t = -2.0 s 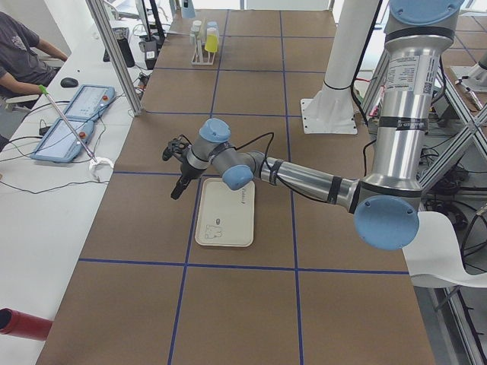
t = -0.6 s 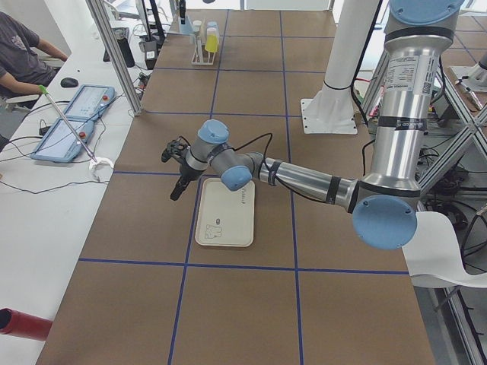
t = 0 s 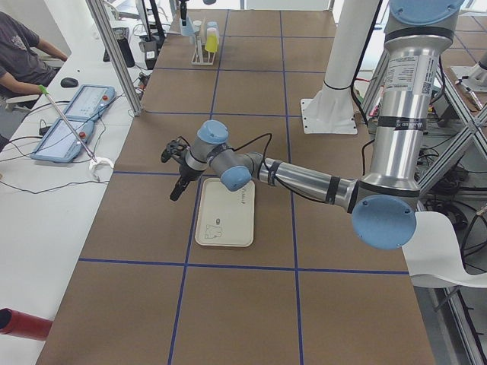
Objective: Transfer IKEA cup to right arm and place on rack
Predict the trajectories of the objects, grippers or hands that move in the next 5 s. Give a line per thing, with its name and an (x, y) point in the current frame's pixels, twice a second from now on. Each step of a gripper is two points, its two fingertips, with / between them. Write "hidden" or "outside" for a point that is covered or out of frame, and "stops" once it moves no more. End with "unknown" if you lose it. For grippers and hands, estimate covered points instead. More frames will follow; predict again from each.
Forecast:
light blue cup: (186, 27) (188, 29) (190, 30) (191, 32) (192, 34) (193, 36) (193, 38) stops
robot's left gripper: (173, 199)/(184, 182) (173, 199)/(184, 182) (173, 198)/(184, 182) (173, 198)/(184, 182) (173, 198)/(184, 182) (173, 198)/(184, 182) (173, 198)/(184, 182) (172, 197)/(183, 180) (168, 196)/(179, 180) (166, 207)/(179, 190) (175, 221)/(188, 201)
robot's right gripper: (185, 26)/(186, 22) (186, 28)/(187, 23) (188, 29)/(189, 24) (190, 33)/(191, 28) (192, 35)/(192, 30) (193, 36)/(193, 31) (194, 37)/(194, 30) (193, 35)/(193, 28) (191, 22)/(192, 15) (206, 12)/(207, 7) (220, 10)/(221, 6)

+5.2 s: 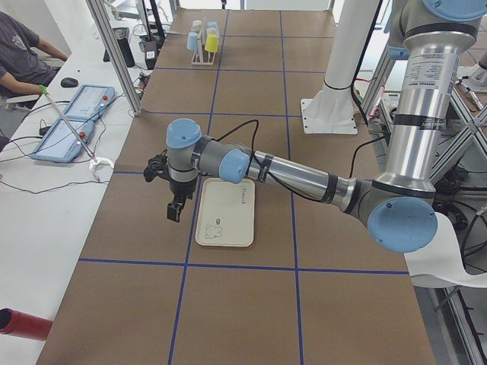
robot's left gripper: (177, 220)/(189, 199) (181, 221)/(192, 199) (185, 233)/(195, 210) (187, 246)/(197, 221) (189, 254)/(199, 228) (204, 260)/(213, 233) (217, 261)/(225, 234) stops
robot's right gripper: (225, 10)/(226, 6) (231, 10)/(232, 6) (234, 6)/(235, 1) outside outside (253, 0)/outside (254, 1)/outside (253, 3)/outside stops

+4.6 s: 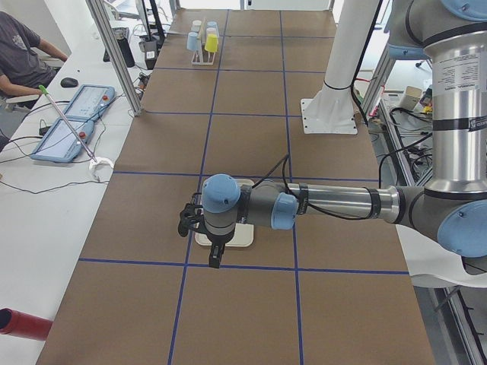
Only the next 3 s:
robot's left gripper: (217, 262)/(224, 234) (216, 261)/(224, 234) (216, 262)/(223, 235) (216, 262)/(223, 235) (216, 263)/(223, 235) (216, 263)/(222, 236) (215, 272)/(221, 244)

